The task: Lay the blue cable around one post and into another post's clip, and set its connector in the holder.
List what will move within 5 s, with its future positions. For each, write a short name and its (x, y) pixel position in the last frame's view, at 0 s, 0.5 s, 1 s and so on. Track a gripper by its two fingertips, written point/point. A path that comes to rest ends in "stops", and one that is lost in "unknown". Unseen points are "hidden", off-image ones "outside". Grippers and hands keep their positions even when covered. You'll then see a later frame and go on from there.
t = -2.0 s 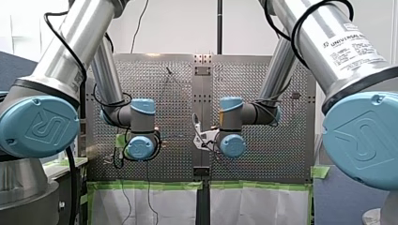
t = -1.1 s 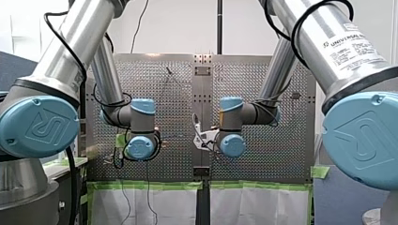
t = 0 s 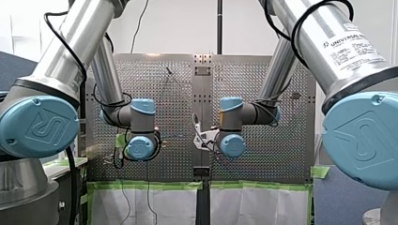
left gripper: (157, 129)/(159, 142) (157, 129)/(159, 142) (157, 129)/(159, 142) (157, 129)/(159, 142) (157, 129)/(159, 142) (157, 129)/(159, 142) (158, 134)/(159, 143) (158, 139)/(158, 143) (158, 140)/(158, 143) (157, 140)/(157, 143) (155, 137)/(155, 140)
right gripper: (220, 132)/(220, 144) (220, 132)/(220, 144) (220, 132)/(220, 144) (220, 132)/(220, 144) (220, 132)/(220, 144) (220, 132)/(220, 144) (221, 136)/(221, 144) (222, 140)/(222, 144) (222, 140)/(222, 144) (222, 138)/(222, 142) (222, 131)/(222, 134)

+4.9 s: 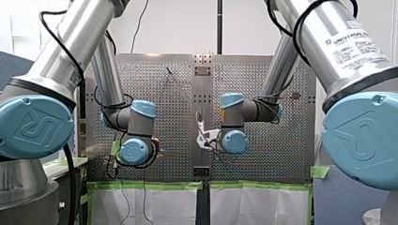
blue cable: (147, 172) (155, 162) (162, 152) (162, 142) (155, 135) (150, 129) (151, 130) (152, 131) (149, 128) stops
left gripper: (154, 140)/(154, 143) (160, 126)/(160, 129) (164, 108)/(164, 111) (162, 86)/(162, 89) (156, 67)/(156, 70) (151, 52)/(151, 56) (152, 57)/(152, 60) (154, 61)/(154, 64) (156, 72)/(155, 74) stops
right gripper: (222, 134)/(222, 137) (221, 116)/(221, 119) (219, 90)/(219, 93) (219, 62)/(219, 65) (219, 52)/(219, 55) (218, 46)/(218, 49) (216, 51)/(216, 54) (213, 55)/(214, 58) (217, 49)/(218, 52) (218, 52)/(218, 55) (222, 63)/(222, 66)

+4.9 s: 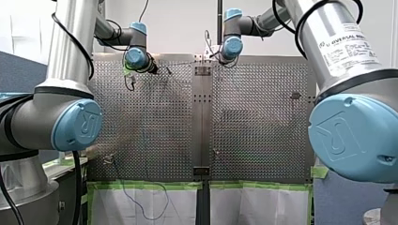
blue cable: (147, 131) (152, 131) (155, 131) (159, 131) (162, 131) (165, 131) (168, 131) (173, 133) (180, 136) (183, 139) (183, 140)
left gripper: (157, 73)/(157, 75) (159, 80)/(158, 83) (160, 84)/(159, 86) stops
right gripper: (221, 60)/(221, 63) (226, 74)/(227, 77) (231, 85)/(231, 88) (235, 94)/(235, 97) (239, 108)/(239, 111) (243, 129)/(243, 132) (247, 150)/(248, 153) (257, 170)/(257, 173) (270, 186)/(270, 189) (274, 198)/(274, 201) (275, 211)/(275, 214)

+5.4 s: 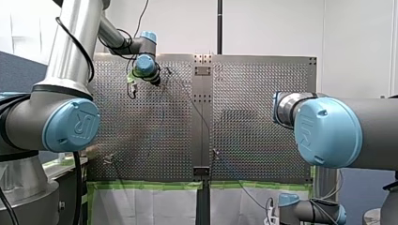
right gripper: (275, 221)/(275, 223) outside outside outside (271, 198)/(271, 201) (270, 183)/(270, 186) (271, 169)/(271, 172) (271, 156)/(271, 159) (269, 155)/(269, 158) (269, 160)/(269, 163) (269, 160)/(269, 163)

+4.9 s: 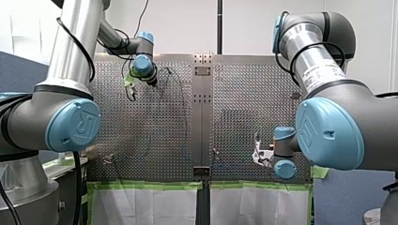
left gripper: (157, 85)/(155, 88) (164, 86)/(160, 90) (162, 85)/(158, 89) (160, 84)/(156, 88) (156, 78)/(152, 82) (149, 67)/(145, 70) (152, 60)/(148, 64) (155, 54)/(151, 57) (158, 47)/(154, 50) (157, 41)/(153, 44) (155, 39)/(151, 42)

